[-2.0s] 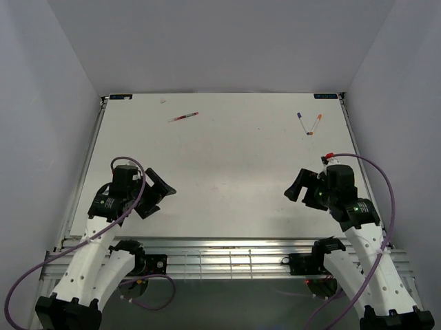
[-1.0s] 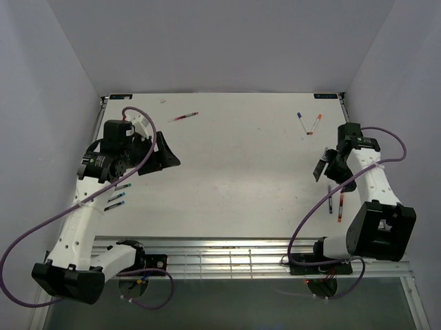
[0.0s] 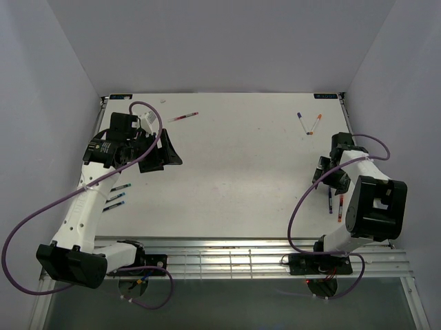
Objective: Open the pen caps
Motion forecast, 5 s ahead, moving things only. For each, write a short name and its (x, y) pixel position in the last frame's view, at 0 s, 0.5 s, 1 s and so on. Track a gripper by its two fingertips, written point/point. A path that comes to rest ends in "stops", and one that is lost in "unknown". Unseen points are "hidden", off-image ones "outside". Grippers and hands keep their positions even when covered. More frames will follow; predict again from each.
purple pen: (330, 199) (323, 197) (307, 196) (264, 195) (242, 200) (232, 201) (228, 200) (226, 199) (224, 199) stops
clear pen cap: (329, 185) hidden hidden (250, 183) (234, 186) (223, 186) (220, 185) stops
robot's left gripper: (164, 167)/(181, 161) (164, 166)/(181, 161) (167, 168)/(181, 164) (181, 172)/(190, 166) (207, 182)/(215, 174) (216, 181)/(225, 174) (220, 182)/(225, 178) (221, 181)/(223, 180) stops
robot's right gripper: (318, 188)/(335, 194) (315, 193)/(328, 198) (314, 194)/(314, 194) (261, 190)/(261, 190) (239, 199)/(239, 199) (230, 202)/(231, 202) (225, 198)/(225, 198) (224, 198)/(224, 198) (222, 197)/(222, 197) (220, 195)/(220, 195) (218, 193)/(220, 193)

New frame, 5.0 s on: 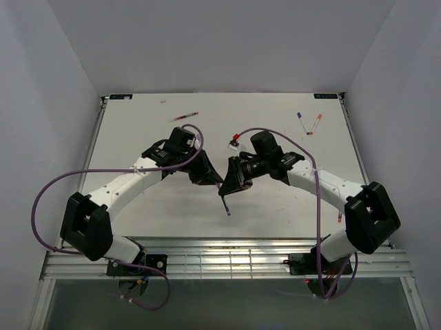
purple pen: (223, 197) (223, 197) (242, 203) (246, 186) (244, 178) stops
clear pen cap: (218, 183) (218, 184) (214, 160) (208, 170) (203, 178) stops
robot's left gripper: (221, 182)/(223, 182) (221, 182)/(223, 181) (212, 148)/(213, 146) (208, 173)/(210, 172) (203, 177)/(204, 177) (199, 181)/(205, 180) (190, 177)/(202, 175) (194, 161)/(206, 160) (197, 163)/(209, 163) stops
robot's right gripper: (218, 193)/(220, 193) (221, 195)/(221, 195) (245, 206)/(245, 206) (248, 184)/(249, 184) (242, 172)/(242, 172) (242, 174)/(246, 174) (251, 159)/(262, 161) (312, 175)/(323, 181) (333, 189)/(345, 196) (336, 198)/(348, 206) (337, 201)/(337, 202)

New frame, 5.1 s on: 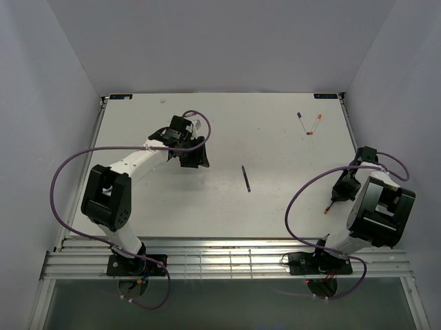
orange pen: (333, 201) (281, 187) (237, 188) (224, 189) (222, 188) (221, 189) (226, 194) (248, 194) (256, 179) (255, 179) (250, 179)
clear pen cap: hidden hidden (231, 173) (216, 174) (216, 173) (215, 174) (211, 169) (200, 162) (190, 175) (192, 182) (195, 183)
robot's left gripper: (199, 166)/(209, 165) (205, 164)/(216, 161) (213, 171)/(224, 163) (215, 175)/(226, 168) (220, 173)/(221, 172) (219, 173)/(220, 172) (209, 167)/(210, 165) (198, 163)/(199, 162) (190, 176)/(192, 175) (193, 181)/(194, 181) (194, 183)/(198, 182)
robot's right gripper: (334, 199)/(334, 200) (277, 171)/(277, 171) (231, 186)/(231, 186) (221, 187)/(221, 187) (218, 183)/(219, 183) (213, 185)/(216, 185) (222, 194)/(222, 194) (250, 185)/(251, 185) (252, 178)/(253, 178) (251, 178)/(252, 178) (249, 176)/(252, 175)

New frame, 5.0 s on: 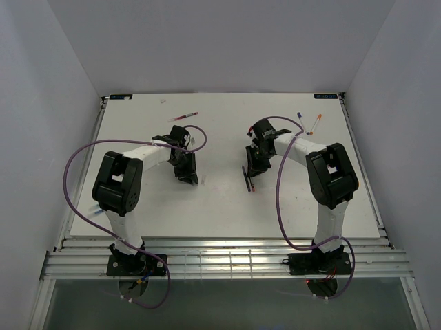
white and blue marker: (302, 124) (302, 124) (302, 124) (302, 124) (302, 124) (302, 124) (294, 127) (253, 154) (232, 176) (222, 183) (218, 180)
blue marker cap: (299, 115) hidden hidden hidden (299, 115) hidden (292, 118) (247, 145) (224, 166) (213, 172) (209, 169)
robot's left gripper: (194, 183)/(198, 182) (193, 182)/(200, 181) (193, 171)/(201, 170) (194, 168)/(203, 166) (194, 170)/(203, 168) (192, 170)/(202, 168) (191, 173)/(200, 172) (190, 173)/(201, 169) (204, 169)/(213, 161) (210, 170)/(218, 161) (211, 172)/(218, 165)
robot's right gripper: (249, 176)/(252, 176) (248, 170)/(255, 170) (277, 114)/(290, 115) (290, 121)/(307, 121) (295, 124)/(311, 125) (297, 129)/(305, 130) (299, 130)/(300, 131) (255, 158)/(256, 158) (234, 190)/(235, 190) (226, 189)/(227, 188) (223, 187)/(224, 186)

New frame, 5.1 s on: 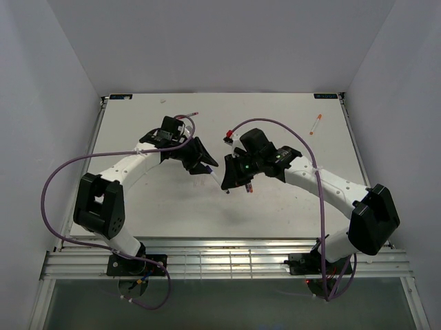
white and blue marker: (218, 179) (217, 181) (219, 177) (221, 172) (224, 176) (242, 183) (247, 176) (241, 153) (242, 145) stops
blue marker cap: (209, 169) (209, 169) (211, 165) (213, 161) (207, 162) (188, 153) (192, 153) (200, 148) (199, 148) (197, 150) (198, 153)
robot's left gripper: (212, 172)/(218, 165) (214, 168)/(215, 167) (215, 165)/(216, 164) (218, 162)/(219, 160) (213, 163)/(215, 162) (190, 152)/(191, 151) (196, 152)/(197, 151) (203, 145)/(204, 145) (200, 147)/(202, 147) (198, 152)/(200, 152) (195, 153)/(201, 151)
robot's right gripper: (222, 187)/(224, 186) (216, 184)/(220, 182) (213, 180)/(213, 179) (221, 173)/(222, 173) (215, 177)/(215, 177) (243, 185)/(245, 184) (245, 181)/(247, 180) (237, 149)/(238, 149) (242, 146)/(244, 146) stops

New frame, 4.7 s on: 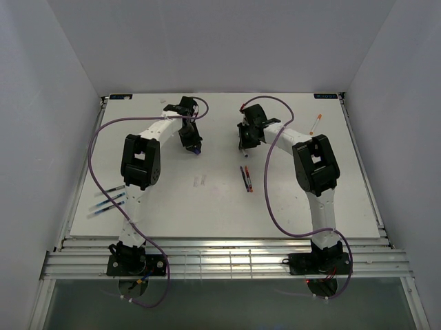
white and orange marker: (316, 124) (316, 124) (316, 124) (316, 124) (316, 124) (316, 124) (316, 124) (316, 124) (311, 124) (262, 158) (244, 188)
robot's left gripper: (197, 153)/(200, 152) (194, 154)/(202, 151) (190, 152)/(200, 147) (190, 142)/(200, 136) (185, 162)/(196, 158) (182, 173)/(193, 170) (183, 174)/(194, 172) (185, 173)/(195, 170) (188, 163)/(198, 159) (197, 161)/(205, 156) (219, 175)/(227, 169)
robot's right gripper: (241, 148)/(243, 148) (240, 147)/(242, 147) (240, 145)/(241, 145) (238, 146)/(243, 146) (246, 133)/(257, 133) (307, 116)/(321, 123) (309, 125)/(321, 130) (311, 129)/(317, 131) (308, 130)/(309, 130) (262, 156)/(263, 156) (247, 200)/(247, 200)

